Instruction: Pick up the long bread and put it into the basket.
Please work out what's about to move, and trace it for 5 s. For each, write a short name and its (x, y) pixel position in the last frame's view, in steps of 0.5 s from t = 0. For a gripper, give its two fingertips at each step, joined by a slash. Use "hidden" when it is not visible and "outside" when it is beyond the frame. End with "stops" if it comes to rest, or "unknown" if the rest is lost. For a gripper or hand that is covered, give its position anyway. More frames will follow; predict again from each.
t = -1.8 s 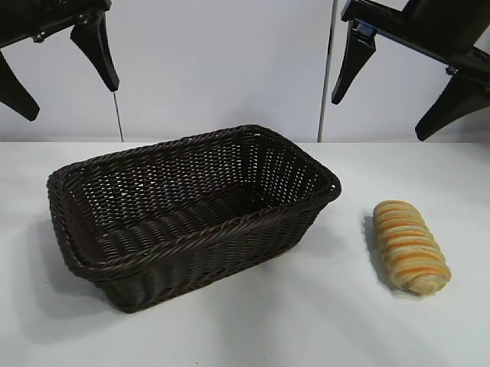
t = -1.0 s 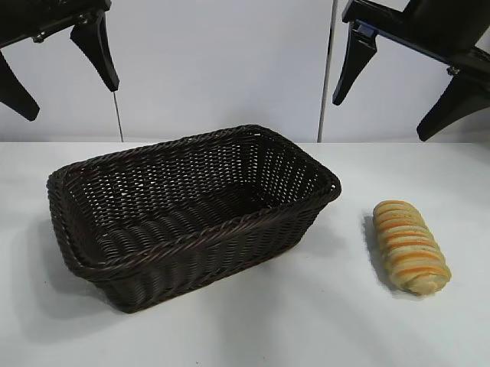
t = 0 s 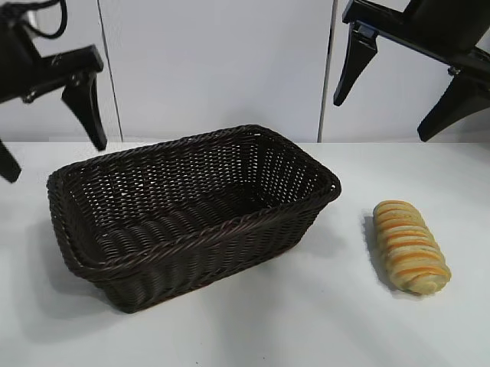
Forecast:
dark wicker basket: (194, 216) (194, 216) (194, 216) (192, 220) (201, 214) (211, 168) (216, 176) (219, 205) (219, 207) stops
left gripper: (14, 181)/(103, 149) (17, 229)/(103, 194) (24, 267)/(101, 233) (48, 244)/(86, 236) (70, 221)/(93, 221) (83, 163)/(104, 164) (95, 163)/(114, 165) (91, 180)/(119, 177) (62, 160)/(114, 146) (33, 140)/(109, 114) (21, 134)/(107, 102)

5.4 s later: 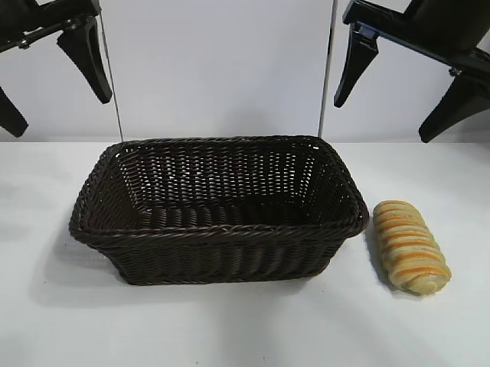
long striped bread: (410, 247) (410, 247) (410, 247) (410, 247) (411, 244) (416, 202) (421, 159) (366, 146) (284, 145) (243, 173) (230, 199)
left gripper: (19, 136)/(106, 102) (22, 134)/(109, 99) (25, 131)/(111, 96) stops
right gripper: (338, 107)/(424, 142) (346, 113)/(433, 142) (422, 141)/(488, 153) (406, 183)/(471, 199) (392, 218)/(454, 239) (403, 180)/(447, 192) (414, 141)/(440, 145) (361, 132)/(381, 136) (278, 136)/(298, 144) (236, 167)/(251, 180) (222, 168)/(238, 183)

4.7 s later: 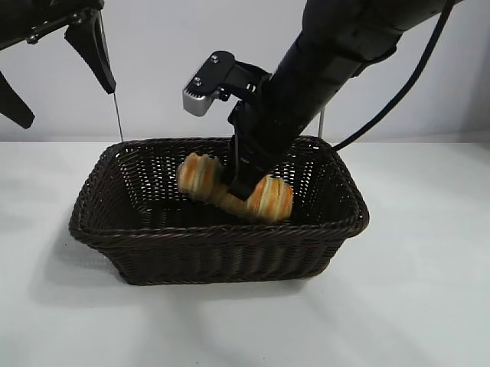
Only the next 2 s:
long striped bread: (235, 188) (227, 204) stops
right gripper: (228, 182)/(240, 198) (218, 161)/(236, 174) (253, 115)/(315, 125) (329, 118)/(404, 139) (350, 127)/(429, 148)

